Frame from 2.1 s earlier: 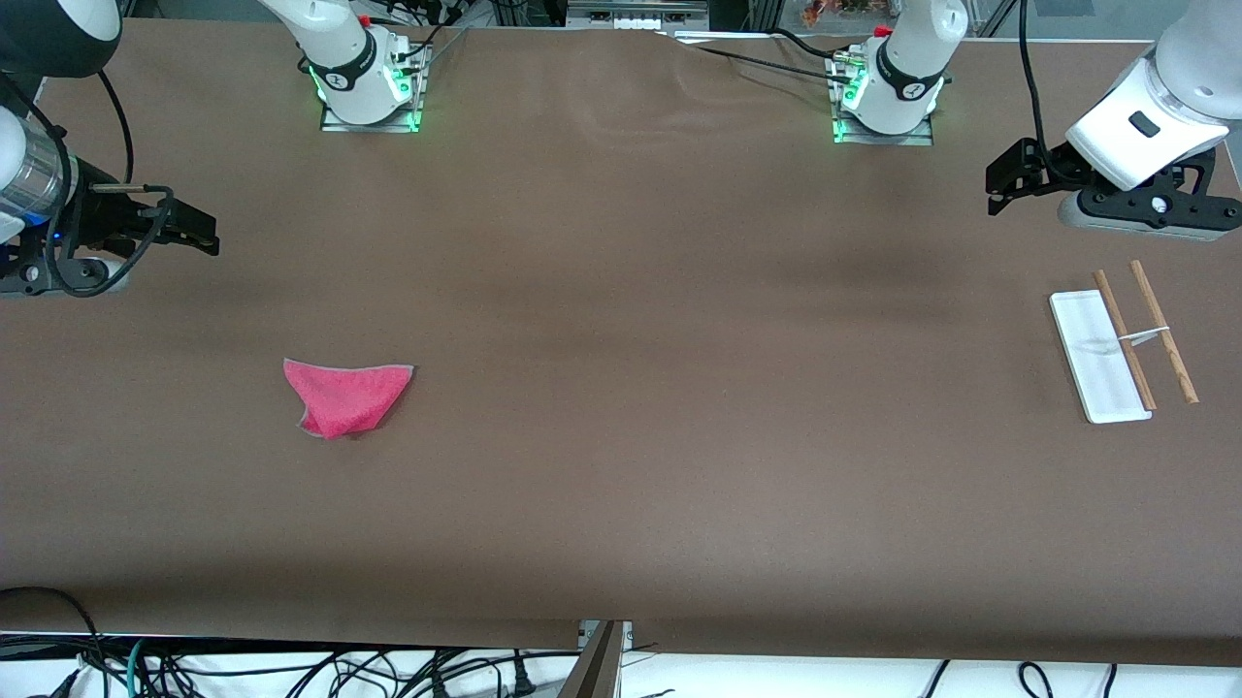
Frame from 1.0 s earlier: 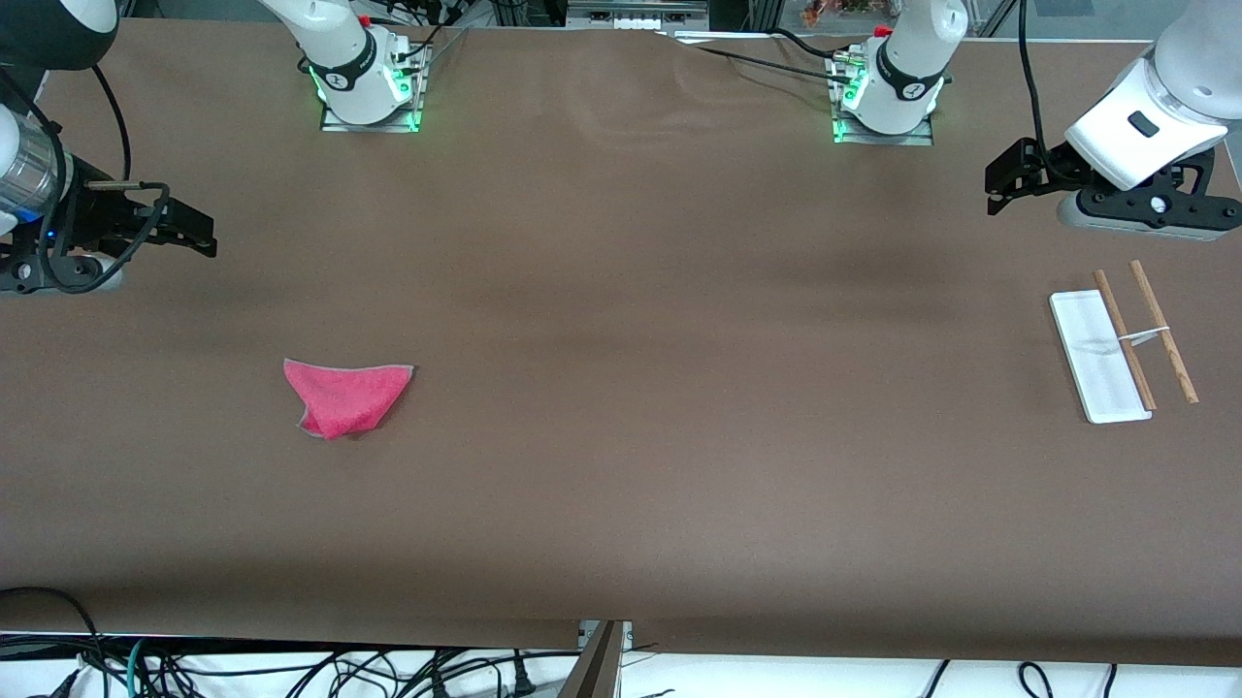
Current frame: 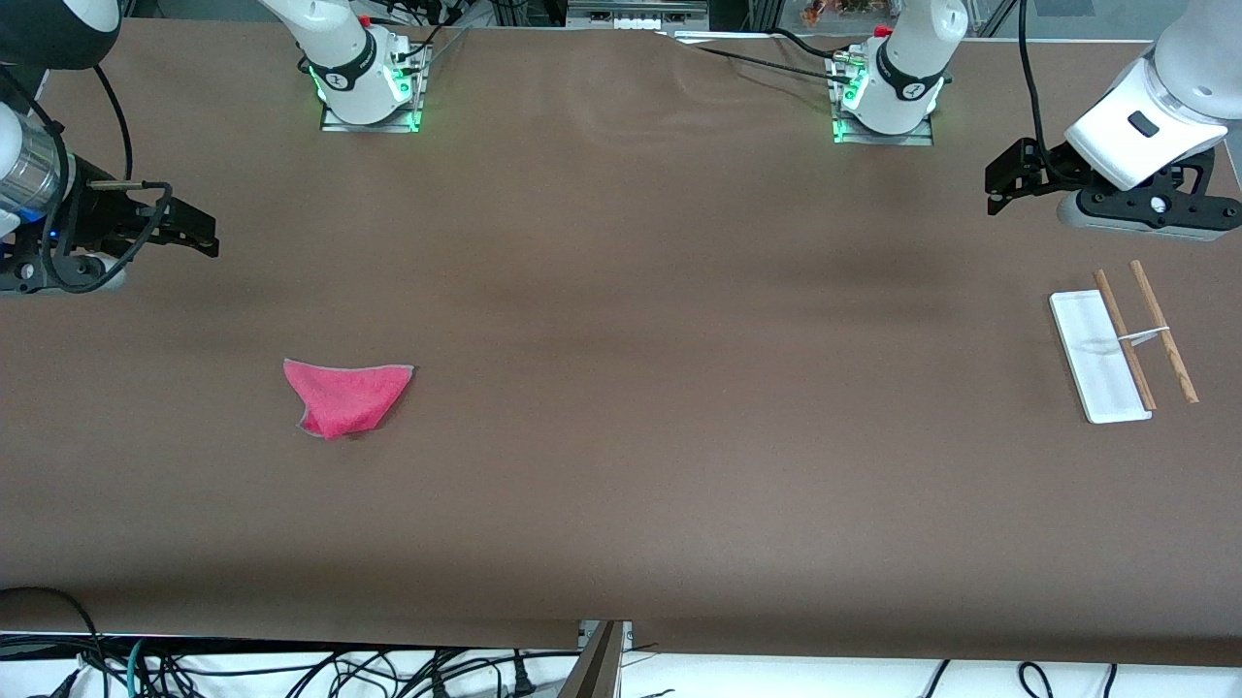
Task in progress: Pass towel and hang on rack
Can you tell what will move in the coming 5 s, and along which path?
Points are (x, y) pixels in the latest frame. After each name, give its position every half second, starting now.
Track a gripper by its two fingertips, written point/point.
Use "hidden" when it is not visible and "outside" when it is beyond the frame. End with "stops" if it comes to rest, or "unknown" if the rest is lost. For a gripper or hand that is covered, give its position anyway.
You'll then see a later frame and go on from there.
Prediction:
robot's right gripper: (134, 253)/(211, 249) (134, 253)/(211, 249) (141, 264)/(217, 260) (161, 285)/(234, 281) (212, 373)/(276, 363) (246, 421)/(301, 402) (267, 452)/(317, 426) (268, 462)/(315, 432) (254, 468)/(301, 436) (277, 463)/(320, 432) (292, 451)/(311, 437)

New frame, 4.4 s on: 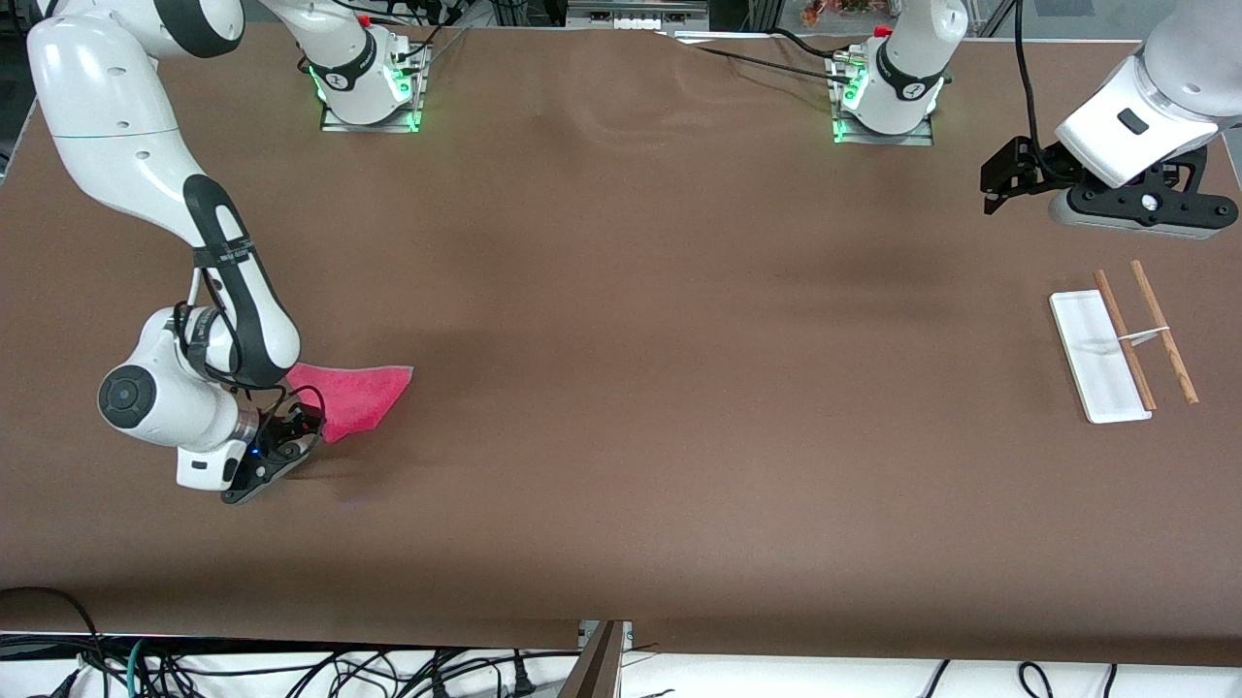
pink towel: (347, 396) (348, 395) (349, 394) (350, 392) (352, 389) (353, 388) (353, 388) (371, 403) (460, 387) (577, 355) (666, 326)
robot's left gripper: (990, 205)/(1074, 215) (990, 206)/(1074, 216) (990, 206)/(1074, 216) (990, 206)/(1074, 216) (990, 206)/(1074, 216) (990, 206)/(1074, 216) (990, 206)/(1074, 216) (991, 208)/(1075, 218) (997, 210)/(1081, 219) (999, 217)/(1083, 226) (1002, 236)/(1084, 244)
robot's right gripper: (274, 464)/(318, 432) (290, 453)/(313, 437) (297, 443)/(310, 433) (295, 437)/(325, 413) (298, 432)/(317, 417) (303, 428)/(314, 419) (312, 415)/(313, 415) (328, 411)/(328, 411) (459, 383)/(460, 383) (623, 323)/(624, 323) (679, 261)/(680, 261)

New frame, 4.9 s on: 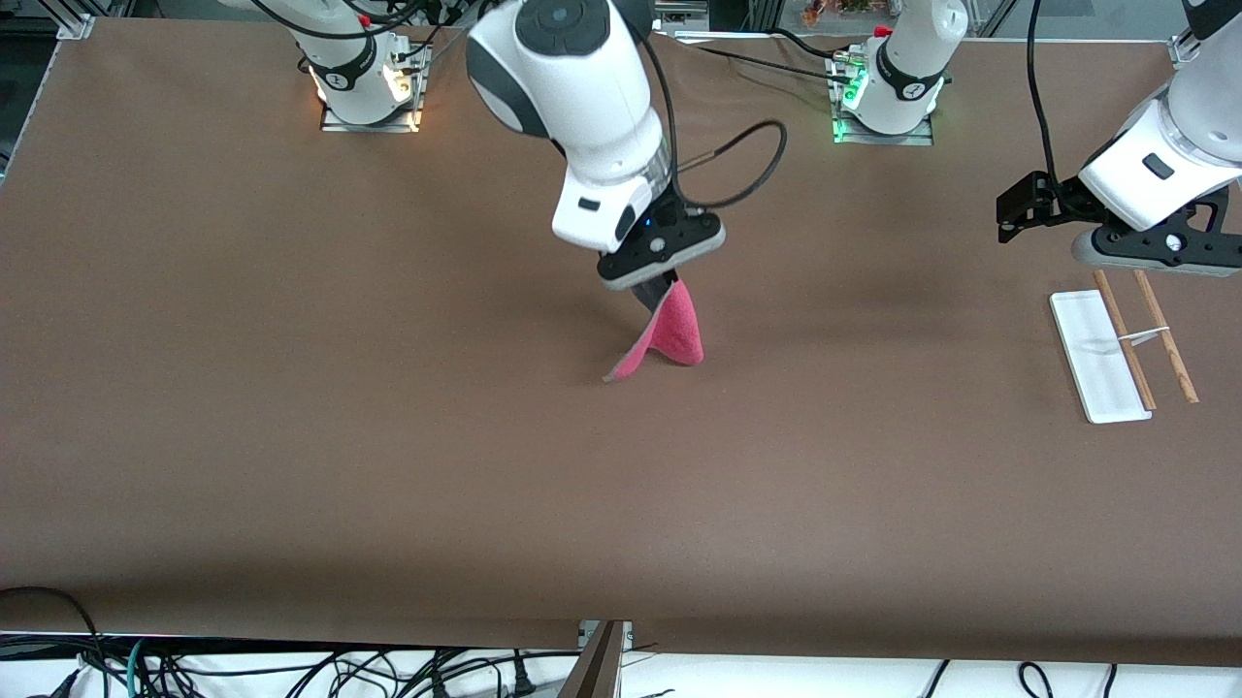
pink towel: (664, 332) (671, 308) (678, 285) (689, 271) (702, 265) (709, 261) (711, 260) (713, 258) (723, 256) stops
robot's left gripper: (1004, 233)/(1087, 241) (980, 259)/(1058, 268) (952, 308)/(1018, 332) (869, 330)/(910, 369) (805, 318)/(824, 367) (760, 303)/(765, 356) (755, 301)/(759, 354) (752, 288)/(752, 342) (755, 275)/(752, 330) (753, 278)/(750, 328) (747, 290)/(746, 316)
robot's right gripper: (668, 279)/(669, 278) (720, 212)/(721, 212) (720, 208)/(721, 208) (722, 210)/(723, 209) (732, 203)/(733, 202) (737, 188)/(738, 187) stops

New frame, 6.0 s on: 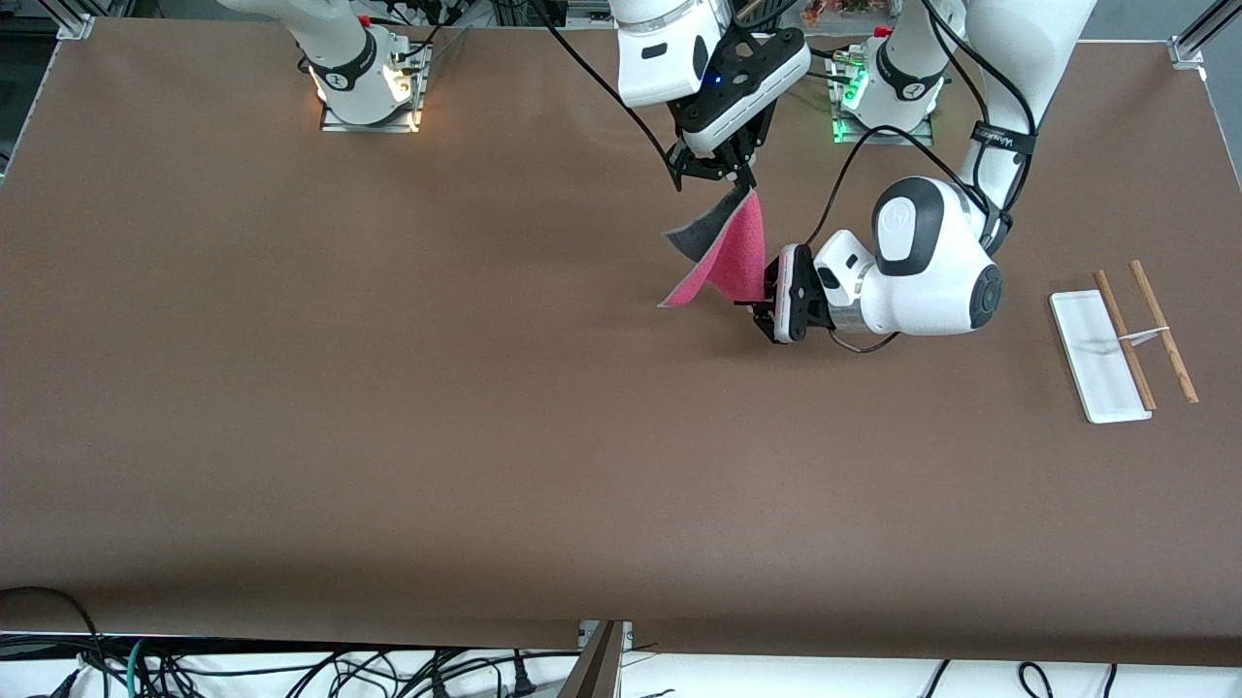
pink towel: (724, 254) (745, 268) (806, 335) (889, 334) (974, 326) (1049, 345) (1109, 332) (1131, 326) (1137, 320) stops
robot's left gripper: (739, 300)/(739, 302) (768, 317)/(768, 318) (815, 325)/(815, 327) (947, 309)/(948, 311) (1018, 303)/(1019, 304) (1090, 320)/(1091, 321) (1156, 305)/(1157, 306) (1184, 307)/(1184, 308) (1199, 299)/(1199, 301) (1210, 311)/(1211, 313) (1212, 318)/(1213, 319)
robot's right gripper: (745, 188)/(746, 187) (742, 190)/(749, 185) (711, 209)/(764, 168) (638, 261)/(707, 219) (457, 336)/(537, 314) (227, 335)/(303, 330) (120, 260)/(200, 262) (88, 232)/(171, 236) (82, 230)/(167, 230) (87, 231)/(172, 229) (95, 235)/(179, 233)

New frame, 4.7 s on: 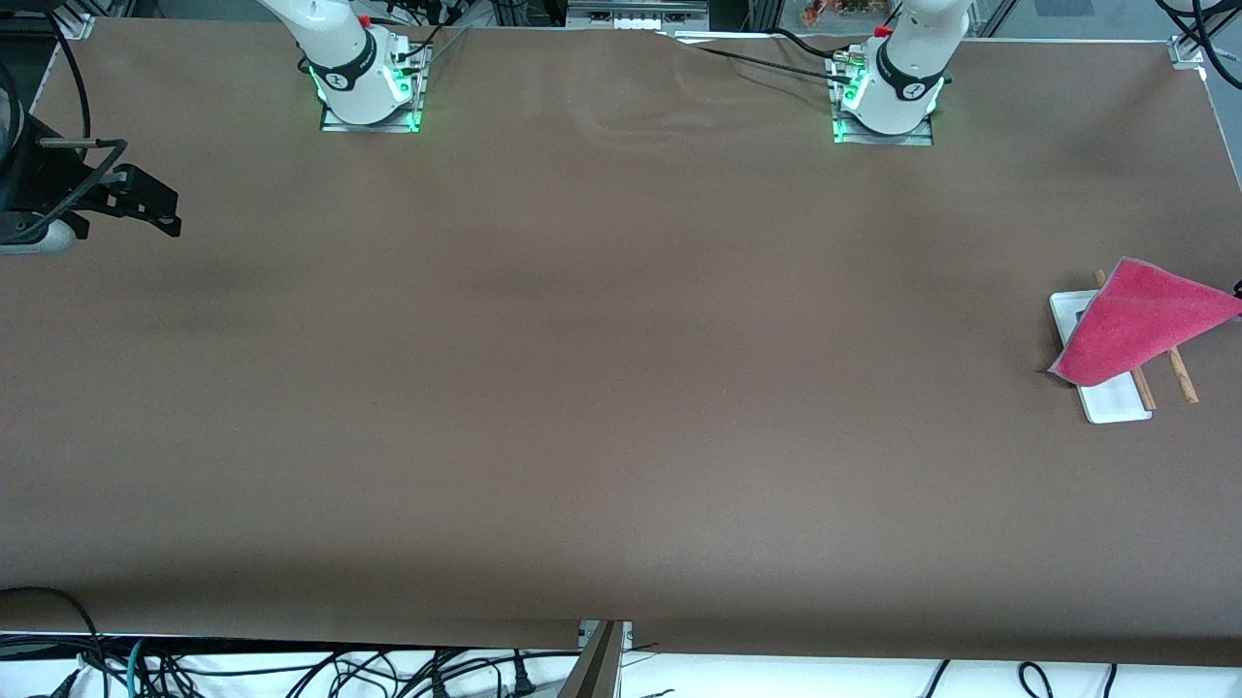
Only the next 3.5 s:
robot's left gripper: (1212, 314)/(1212, 315) (1205, 317)/(1206, 320) (1220, 307)/(1238, 345) (1231, 333)/outside (1210, 352)/(1238, 413) (1204, 325)/outside (1173, 283)/(1234, 345) (1119, 262)/(1197, 301)

